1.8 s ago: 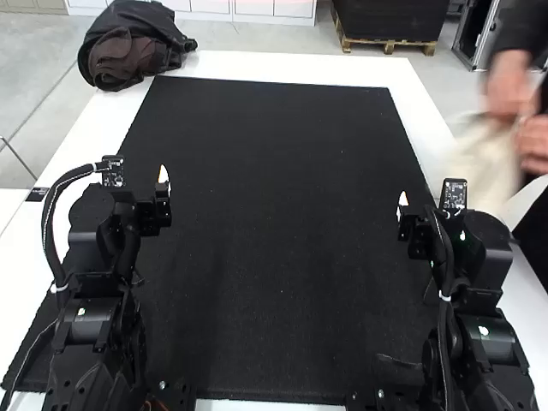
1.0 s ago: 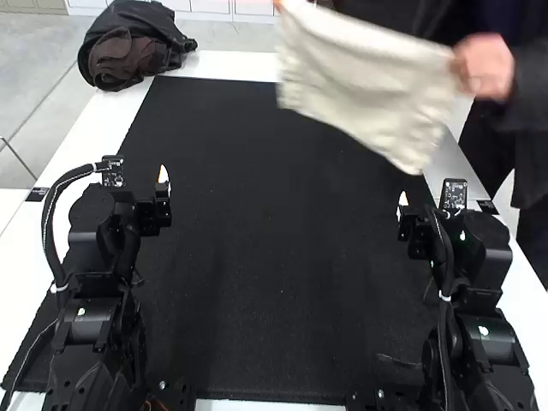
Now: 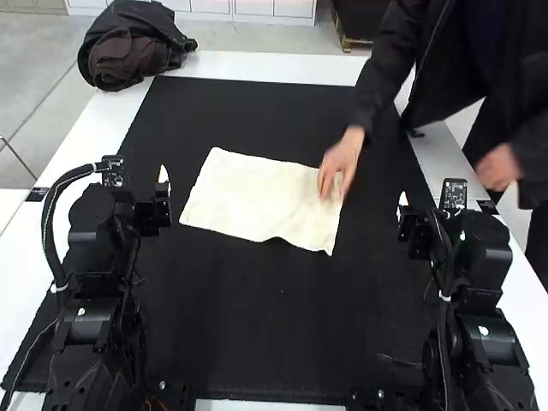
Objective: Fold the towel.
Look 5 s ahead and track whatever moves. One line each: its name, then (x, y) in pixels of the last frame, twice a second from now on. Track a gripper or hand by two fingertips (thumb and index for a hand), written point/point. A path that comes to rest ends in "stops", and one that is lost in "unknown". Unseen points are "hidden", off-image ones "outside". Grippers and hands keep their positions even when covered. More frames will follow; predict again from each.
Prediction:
cream towel: (266, 199) (281, 208) stops
hand on the left: (342, 198)/(324, 199) (365, 254)/(352, 251) outside outside outside outside outside outside outside outside outside
robot's left gripper: (118, 175)/(163, 170) (118, 175)/(163, 170) (118, 175)/(163, 170) (118, 175)/(163, 170) (118, 175)/(163, 170) (118, 175)/(163, 170) (118, 175)/(163, 170) (118, 175)/(163, 170) (117, 162)/(162, 161) (80, 71)/(135, 71) (124, 104)/(167, 109)
robot's right gripper: (407, 194)/(451, 192) (407, 194)/(451, 192) (407, 194)/(451, 192) (407, 194)/(451, 192) (407, 194)/(451, 192) (407, 194)/(451, 192) (407, 194)/(451, 192) (407, 194)/(451, 192) (400, 194)/(444, 182) (429, 102)/(483, 89) (390, 146)/(426, 148)

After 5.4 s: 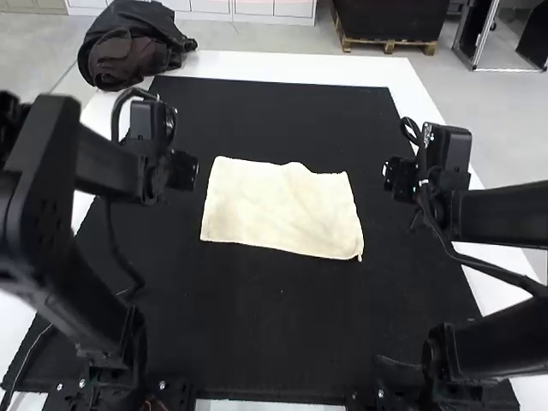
robot's left gripper: (156, 152)/(193, 159) (173, 160)/(206, 162) (180, 165)/(212, 166) (189, 167)/(219, 168) (192, 165)/(221, 166) (193, 173)/(221, 174) (194, 171)/(222, 173) (199, 177)/(227, 180) (218, 178)/(218, 178) (214, 172)/(214, 172) (211, 172)/(211, 172)
robot's right gripper: (390, 162)/(426, 165) (363, 178)/(394, 177) (347, 175)/(376, 172) (343, 174)/(371, 171) (339, 173)/(366, 170) (335, 178)/(362, 174) (334, 182)/(361, 179) (336, 185)/(359, 179) (348, 183)/(348, 183) (350, 176)/(350, 176) (352, 174)/(352, 174)

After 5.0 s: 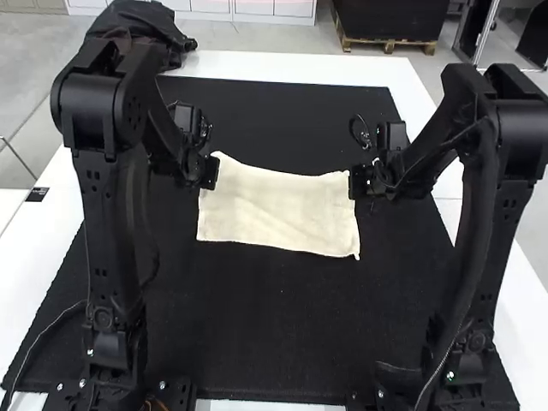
cream towel: (277, 209) (277, 208) (277, 207) (276, 206) (274, 207) (275, 212) (276, 217) (278, 223) (279, 230) stops
robot's left gripper: (211, 172)/(211, 172) (208, 169)/(208, 169) (207, 167)/(207, 167) (207, 158)/(207, 158) (199, 168)/(199, 168) (201, 178)/(201, 178) (202, 190)/(202, 190) (200, 200)/(200, 200) (200, 215)/(200, 215) (190, 217)/(216, 220) (187, 210)/(218, 213)
robot's right gripper: (352, 174)/(352, 174) (352, 172)/(352, 172) (353, 169)/(353, 169) (355, 157)/(355, 157) (354, 161)/(354, 161) (357, 175)/(357, 175) (364, 187)/(364, 187) (365, 202)/(365, 202) (364, 218)/(364, 218) (354, 225)/(378, 227) (353, 223)/(381, 225)

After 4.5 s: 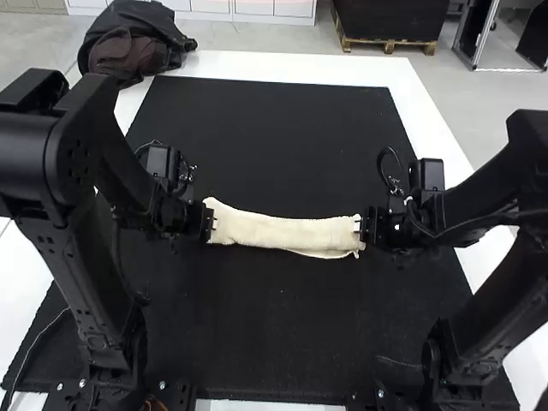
cream towel: (281, 232) (281, 233) (280, 233) (278, 233) (277, 233) (277, 234) (278, 231) (275, 228) (268, 229) (259, 226) (251, 224)
robot's left gripper: (190, 217)/(216, 220) (187, 210)/(218, 213) (187, 200)/(219, 200) (186, 195)/(218, 193) (181, 178)/(214, 175) (181, 182)/(214, 179) (180, 178)/(212, 174) (173, 173)/(207, 169) (161, 173)/(195, 167) (150, 173)/(185, 165) (139, 173)/(175, 165)
robot's right gripper: (354, 225)/(378, 227) (353, 223)/(381, 225) (350, 231)/(377, 234) (341, 228)/(367, 228) (346, 229)/(365, 229) (353, 234)/(353, 234) (354, 214)/(354, 214) (349, 201)/(349, 201) (315, 193)/(316, 193) (288, 191)/(288, 191) (262, 191)/(262, 191)

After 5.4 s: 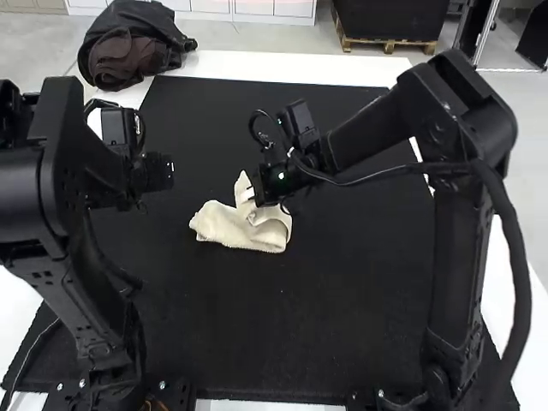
cream towel: (243, 223) (240, 224) (236, 224) (233, 224) stops
robot's left gripper: (132, 171)/(168, 163) (130, 173)/(167, 165) (125, 175)/(162, 167) (125, 175)/(162, 167) (125, 178)/(162, 170) (125, 177)/(162, 169) (123, 168)/(161, 161) (123, 168)/(161, 160) (123, 164)/(160, 156) (127, 112)/(165, 105) (127, 21)/(170, 15)
robot's right gripper: (242, 193)/(242, 193) (225, 194)/(225, 194) (213, 189)/(213, 189) (195, 183)/(216, 179) (219, 166)/(219, 166) (224, 185)/(224, 185) (225, 199)/(225, 199) (220, 217)/(220, 217) (220, 217)/(220, 217) (241, 119)/(247, 120) outside

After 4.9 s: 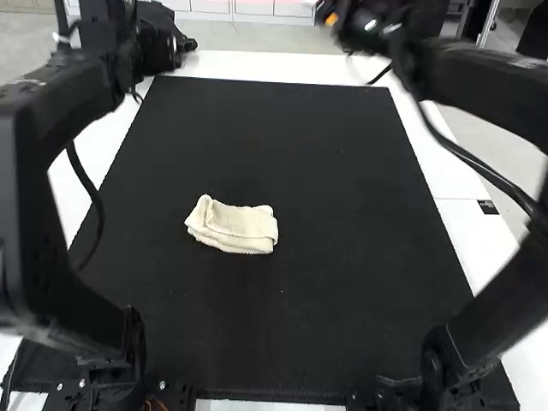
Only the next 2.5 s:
robot's left gripper: (130, 42)/(171, 36) outside outside (60, 49)/(124, 44) (107, 130)/(156, 126) unknown
robot's right gripper: outside/(322, 0) outside outside (470, 86)/(528, 99) (441, 151)/(492, 161) unknown

